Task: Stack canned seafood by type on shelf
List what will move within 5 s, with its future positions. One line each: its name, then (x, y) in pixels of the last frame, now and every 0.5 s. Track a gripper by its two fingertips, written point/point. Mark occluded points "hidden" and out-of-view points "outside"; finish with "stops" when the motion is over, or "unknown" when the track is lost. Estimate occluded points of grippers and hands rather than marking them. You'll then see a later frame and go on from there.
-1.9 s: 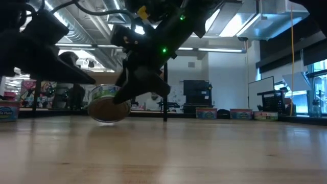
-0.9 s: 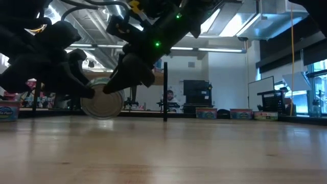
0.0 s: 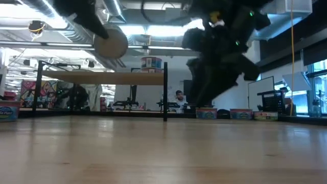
green-label seafood can: (110, 42) (101, 49) (91, 57) (85, 62) (84, 64) (84, 66) stops
robot's left gripper: (107, 36)/(107, 38) (101, 34)/(103, 37) (89, 49)/(92, 53) (84, 59)/(86, 63) (85, 60)/(89, 66) (84, 61)/(87, 68) (85, 59)/(88, 66) (97, 48)/(100, 50) (50, 62)/(48, 61) outside (3, 94)/(2, 96)
robot's right gripper: (196, 106)/(189, 102) (200, 116)/(191, 110) (197, 116)/(188, 110) (195, 115)/(187, 109) (195, 115)/(186, 108) (195, 115)/(186, 108) (195, 115)/(186, 108) (194, 115)/(186, 108) (194, 114)/(186, 108) (191, 112)/(183, 106) (190, 111)/(182, 105)

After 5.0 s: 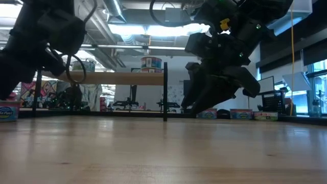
blue and pink seafood can: (3, 111) (8, 111) (26, 112) (64, 113) (104, 114) (138, 116) (141, 116) (141, 116) (140, 116) (136, 113) (133, 110)
robot's left gripper: (3, 94)/(2, 96) (8, 102)/(6, 104) (27, 102)/(26, 103) (65, 108)/(64, 109) (111, 111)/(111, 112) (153, 92)/(153, 92) (130, 82)/(130, 82) (127, 90)/(127, 90) (128, 101)/(128, 101) (124, 104)/(124, 104) (120, 105)/(120, 105)
robot's right gripper: (190, 111)/(182, 105) (189, 111)/(182, 105) (189, 111)/(182, 104) (189, 111)/(182, 105) (190, 111)/(182, 105) (190, 111)/(182, 105) (185, 107)/(179, 101) (172, 92)/(166, 88) (172, 89)/(162, 84) (173, 101)/(157, 85) (157, 118)/(144, 91)

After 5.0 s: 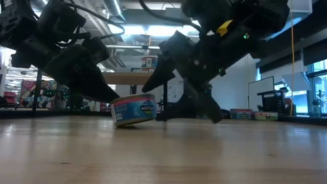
blue and pink seafood can: (133, 110) (133, 110) (140, 100) (147, 90) (155, 76) (155, 44) (148, 20) (145, 43) (145, 58) (145, 61) (149, 63)
robot's left gripper: (120, 105)/(120, 105) (121, 104)/(121, 104) (122, 103)/(122, 103) (122, 104)/(122, 102) (127, 94)/(127, 90) (121, 86)/(121, 82) (107, 107)/(108, 105) stops
robot's right gripper: (157, 118)/(144, 91) (151, 123)/(139, 94) (147, 120)/(140, 104) (152, 110)/(146, 95) (168, 81)/(161, 68) (167, 49)/(164, 38) (152, 22)/(155, 16) (146, 44)/(150, 40) (149, 60)/(153, 53) (148, 63)/(153, 53) (152, 64)/(156, 55)

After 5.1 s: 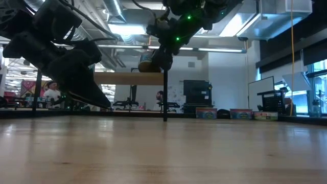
blue and pink seafood can: hidden hidden hidden hidden hidden hidden hidden hidden hidden (0, 116) (67, 117)
robot's left gripper: (108, 106)/(109, 104) (108, 106)/(109, 104) (108, 106)/(109, 104) (109, 104)/(110, 102) (131, 70)/(131, 66) (143, 53)/(134, 49) (61, 52)/(28, 28) outside outside outside (91, 105)/(81, 105)
robot's right gripper: (151, 65)/(155, 57) (150, 67)/(154, 58) (151, 64)/(155, 55) (167, 63)/(163, 54) (207, 127)/(199, 114) (201, 130)/(194, 117) (193, 126)/(187, 112) (192, 124)/(186, 112) (188, 121)/(185, 110) (185, 118)/(184, 109) (183, 115)/(182, 107)

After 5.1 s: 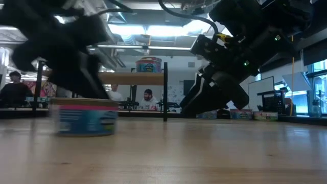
blue and pink seafood can: (84, 117) (125, 117) (125, 117) (125, 117) (126, 117) (127, 118) (130, 118) (127, 111) stops
robot's left gripper: (109, 102)/(101, 104) (123, 81)/(119, 79) (109, 81)/(103, 75) (107, 98)/(105, 97) (104, 93)/(104, 93) (115, 83)/(115, 83) (113, 106)/(113, 106) (111, 110)/(111, 110) stops
robot's right gripper: (181, 113)/(180, 105) (180, 112)/(180, 104) (178, 109)/(178, 102) (167, 94)/(167, 90) (167, 92)/(164, 87) (161, 79)/(153, 67) (165, 87)/(154, 73) (162, 112)/(149, 87) (157, 125)/(142, 96) (155, 130)/(140, 99) (146, 131)/(134, 99)

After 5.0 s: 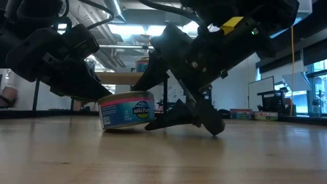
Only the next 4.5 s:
blue and pink seafood can: (126, 110) (125, 105) (134, 74) (143, 43) (149, 30) (149, 40) (150, 48) (151, 52) stops
robot's left gripper: (111, 110)/(111, 110) (112, 108)/(112, 108) (115, 86)/(111, 81) (102, 90)/(99, 85) (108, 90)/(105, 87) stops
robot's right gripper: (146, 131)/(134, 99) (142, 125)/(135, 106) (151, 96)/(145, 80) (158, 60)/(156, 49) (155, 28)/(157, 19) (156, 45)/(158, 38) (157, 54)/(159, 48) (155, 59)/(158, 51) (155, 59)/(158, 49) (155, 58)/(158, 48)

